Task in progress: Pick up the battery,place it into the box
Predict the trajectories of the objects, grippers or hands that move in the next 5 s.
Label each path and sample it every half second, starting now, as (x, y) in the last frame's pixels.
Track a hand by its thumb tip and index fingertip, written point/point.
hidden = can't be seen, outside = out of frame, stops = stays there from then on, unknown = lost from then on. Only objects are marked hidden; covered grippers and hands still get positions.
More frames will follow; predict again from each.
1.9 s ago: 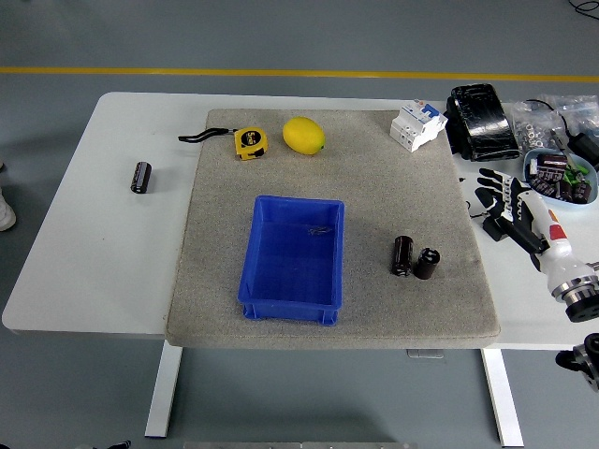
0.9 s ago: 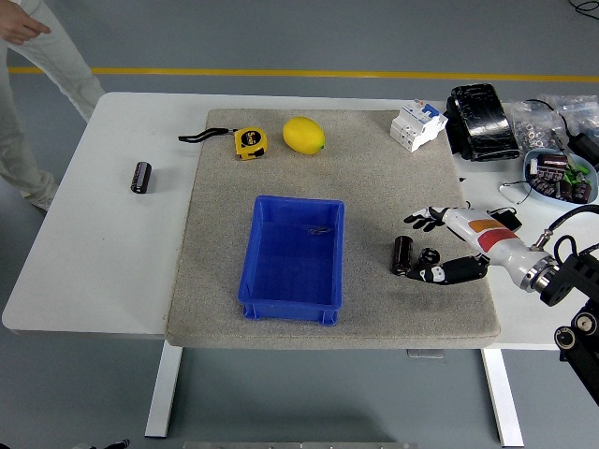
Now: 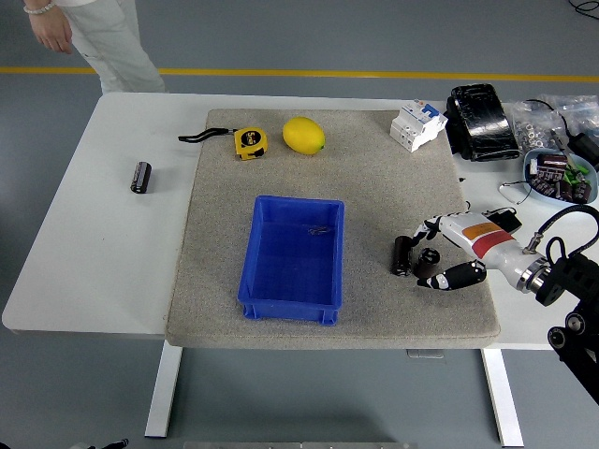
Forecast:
black cylindrical battery: (427, 264) (428, 261) (428, 259) (428, 257) (424, 255) (421, 239) (369, 200) (295, 250) (300, 264) (302, 236) (302, 239)
right robot hand: (417, 283)/(411, 244) (429, 273)/(417, 250) (429, 272)/(416, 251) (428, 270)/(416, 250) (424, 268)/(413, 249) (420, 252)/(409, 233) (369, 215)/(356, 195) (300, 266)/(280, 251) (304, 265)/(273, 230) (346, 255)/(312, 196) (397, 265)/(375, 206)
human hand on the left: (71, 43)/(68, 52) (185, 60)/(184, 67) (234, 61)/(231, 69) (209, 26)/(206, 33) (195, 14)/(192, 21) (187, 15)/(185, 22) (183, 15)/(182, 22) (153, 6)/(153, 11) (76, 7)/(74, 13) outside outside
human hand on the right: outside outside outside (348, 16)/(350, 23) (330, 11)/(331, 18) (319, 12)/(321, 19) (313, 12)/(314, 19) (309, 16)/(316, 21) (159, 15)/(170, 22) (109, 28)/(122, 39) outside

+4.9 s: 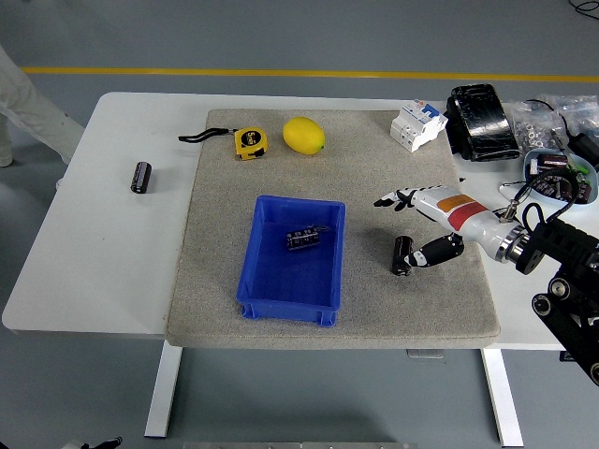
black cylindrical battery: (402, 255) (402, 255) (402, 255) (403, 255) (397, 238) (347, 214) (304, 217) (308, 252) (315, 268) stops
right robot hand: (398, 263)/(374, 204) (395, 271)/(375, 216) (393, 278)/(379, 229) (395, 278)/(391, 243) (389, 260)/(386, 227) (342, 241)/(332, 202) (303, 246)/(282, 203) (306, 240)/(276, 170) (360, 174)/(346, 77) (450, 125)/(468, 21) (519, 137)/(563, 51)

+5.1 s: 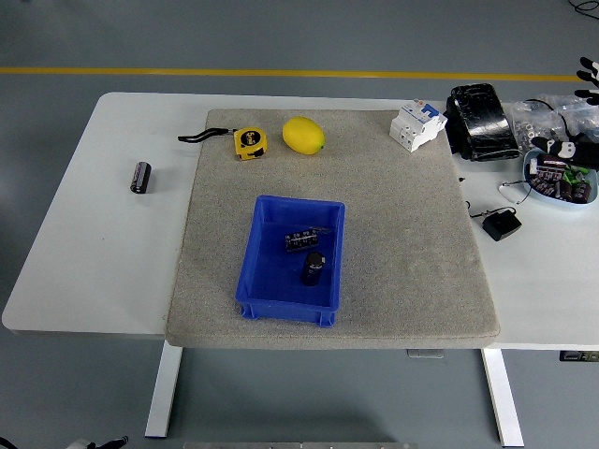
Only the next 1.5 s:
robot's right hand: (563, 100) (578, 111) outside outside

